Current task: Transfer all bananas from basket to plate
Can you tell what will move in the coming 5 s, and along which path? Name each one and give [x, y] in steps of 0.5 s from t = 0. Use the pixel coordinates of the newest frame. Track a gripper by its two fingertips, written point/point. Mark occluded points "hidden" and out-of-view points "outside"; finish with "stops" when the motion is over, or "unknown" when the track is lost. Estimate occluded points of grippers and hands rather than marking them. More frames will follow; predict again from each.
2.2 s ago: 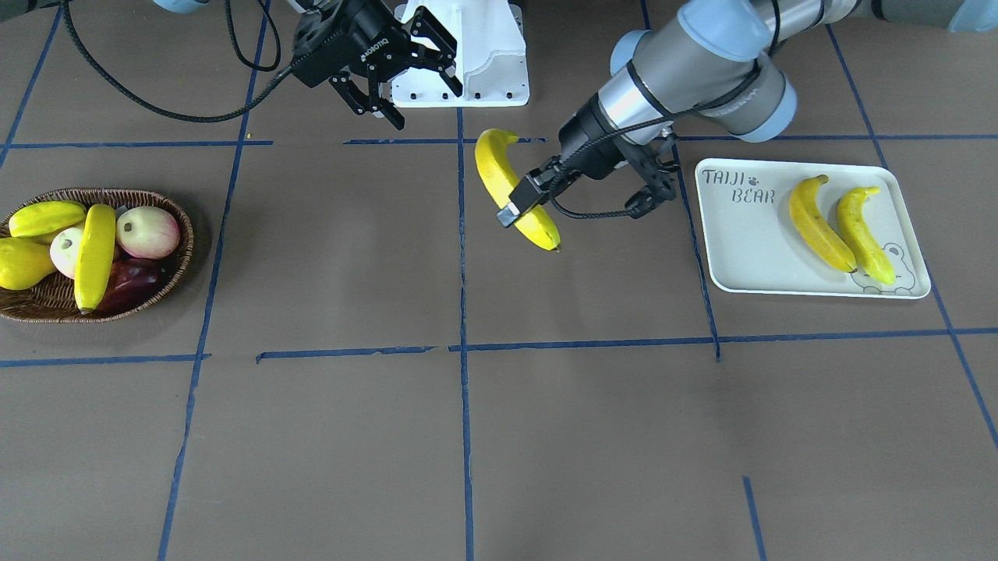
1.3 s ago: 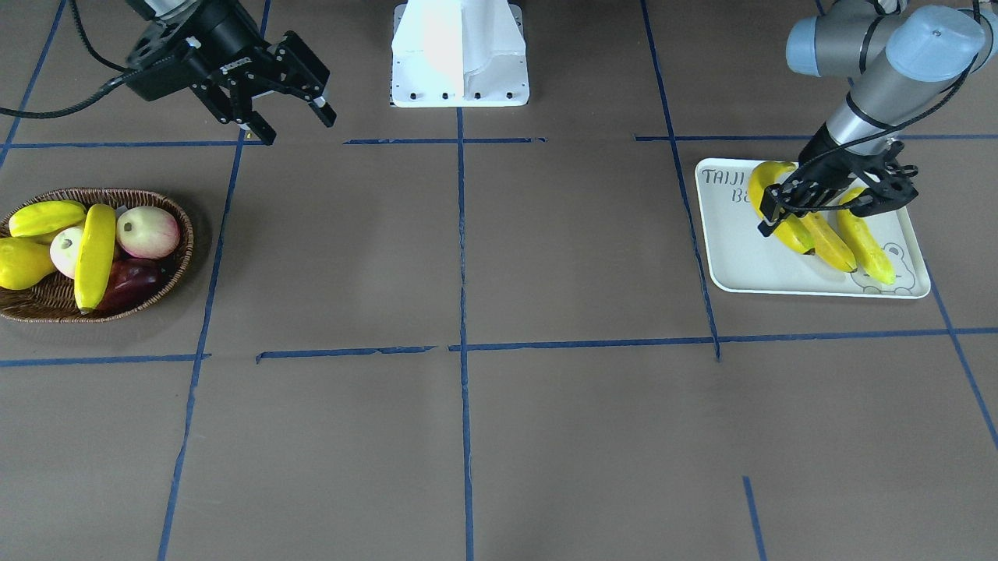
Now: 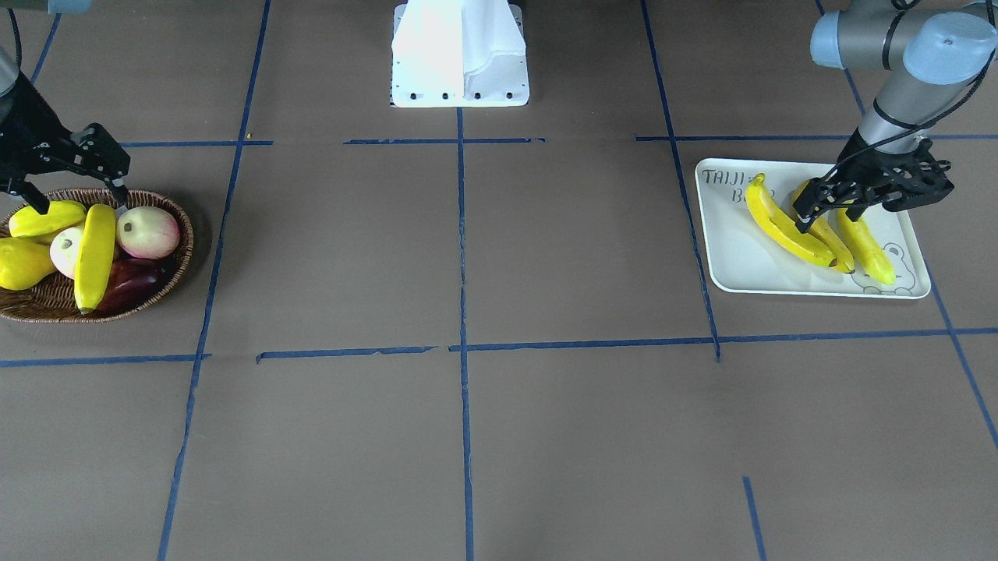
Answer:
yellow banana: [95, 256] [95, 256] [95, 256] [93, 255] [85, 251] [77, 247] [69, 231] [61, 200] [53, 168] [134, 152] [268, 145]
robot's left gripper: [845, 221]/[798, 231] [841, 223]/[795, 231] [840, 224]/[794, 232] [840, 226]/[793, 235] [839, 227]/[793, 235] [839, 228]/[793, 237] [840, 235]/[795, 243] [840, 237]/[795, 244] [838, 238]/[794, 245] [823, 243]/[778, 247] [771, 241]/[731, 241]
robot's right gripper: [108, 212]/[34, 223] [96, 237]/[21, 243] [133, 242]/[63, 250] [135, 249]/[66, 257] [118, 246]/[51, 252] [102, 238]/[40, 242] [88, 229]/[45, 232] [78, 212]/[46, 214] [68, 152]/[35, 156] [145, 159]/[114, 166] [330, 155]/[303, 164]

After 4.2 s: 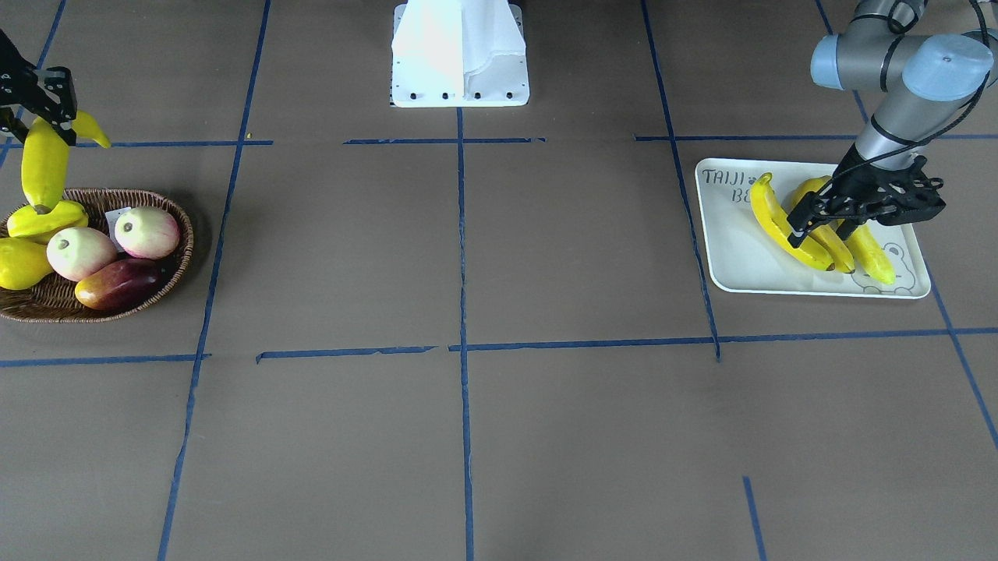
yellow banana: [50, 156] [185, 149] [319, 142] [432, 135] [460, 128] [462, 128] [464, 128] [465, 128] [507, 139] [598, 162] [689, 186]
robot's left gripper: [835, 239]/[790, 246] [810, 244]/[765, 246] [747, 241]/[711, 240] [649, 224]/[618, 217] [545, 177]/[507, 156] [500, 155]/[459, 132] [479, 149]/[439, 126] [460, 145]/[444, 135] [471, 154]/[454, 145] [523, 195]/[506, 192] [680, 209]/[664, 207]
robot's right gripper: [78, 142]/[45, 148] [214, 165]/[184, 172] [380, 142]/[355, 153] [457, 115]/[433, 129] [476, 109]/[452, 123] [479, 107]/[455, 122] [479, 107]/[456, 122] [479, 107]/[455, 122] [486, 88]/[436, 121] [446, 58]/[395, 96] [326, 98]/[273, 128]

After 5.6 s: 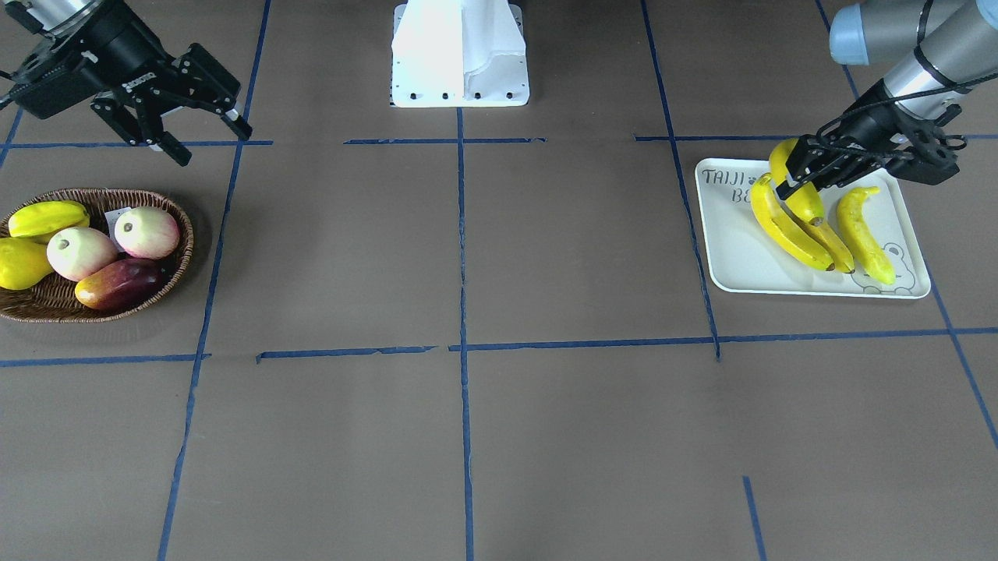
yellow banana: [795, 181] [815, 182] [795, 207] [775, 230] stops
robot's left gripper: [813, 198]/[796, 196] [818, 202]/[801, 200] [800, 218]/[779, 215] [814, 220]/[770, 214] [869, 227]/[824, 221] outside/[957, 211] outside outside outside stops
robot's right gripper: [224, 152]/[166, 174] [194, 165]/[135, 184] [164, 171]/[102, 188] [124, 175]/[60, 189] [22, 179]/outside outside outside outside outside outside outside

